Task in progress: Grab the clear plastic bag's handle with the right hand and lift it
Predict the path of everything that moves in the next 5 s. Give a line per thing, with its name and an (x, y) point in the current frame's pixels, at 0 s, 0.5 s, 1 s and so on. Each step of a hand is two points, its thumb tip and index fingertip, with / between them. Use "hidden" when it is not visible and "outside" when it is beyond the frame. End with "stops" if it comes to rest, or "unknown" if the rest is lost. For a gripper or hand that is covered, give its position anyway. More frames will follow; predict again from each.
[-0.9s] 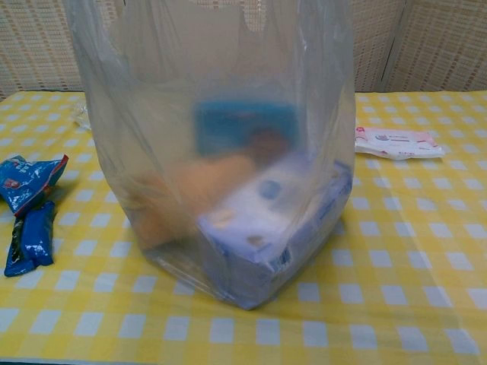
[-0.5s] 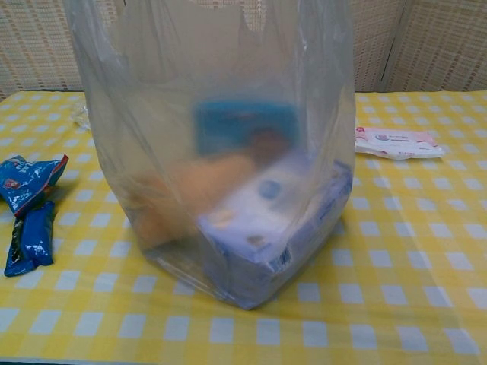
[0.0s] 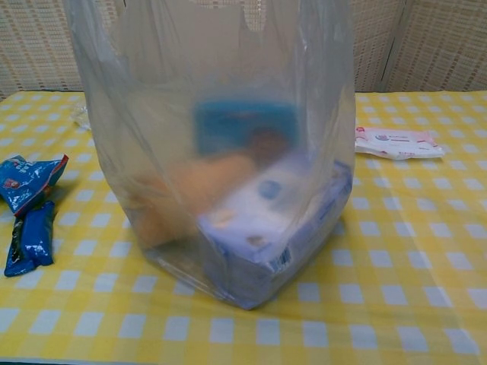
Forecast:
black robot hand: outside outside (485, 49)/(346, 0) (479, 56)/(331, 0) (485, 58)/(342, 0) (464, 59)/(323, 0) (389, 86)/(301, 0) (337, 99)/(278, 0) (308, 97)/(250, 0) (271, 92)/(216, 0) (227, 95)/(175, 4)

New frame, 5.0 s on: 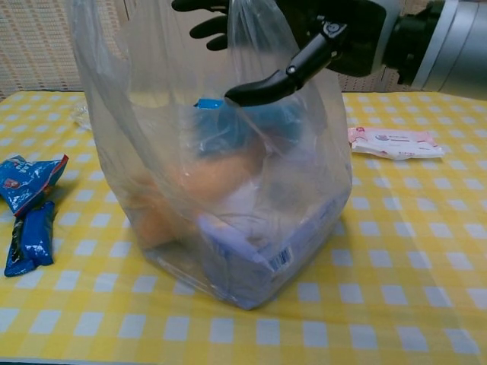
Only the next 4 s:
lavender tissue pack: (272, 226) (272, 226) (272, 226) (272, 226) (272, 226) (270, 225) (269, 223) (265, 220) (263, 219)
black robot hand: (224, 97)/(172, 5) (202, 97)/(158, 8) (178, 99)/(135, 10) (147, 95)/(109, 4) (113, 71)/(96, 15) (77, 18)/(85, 2) outside outside outside

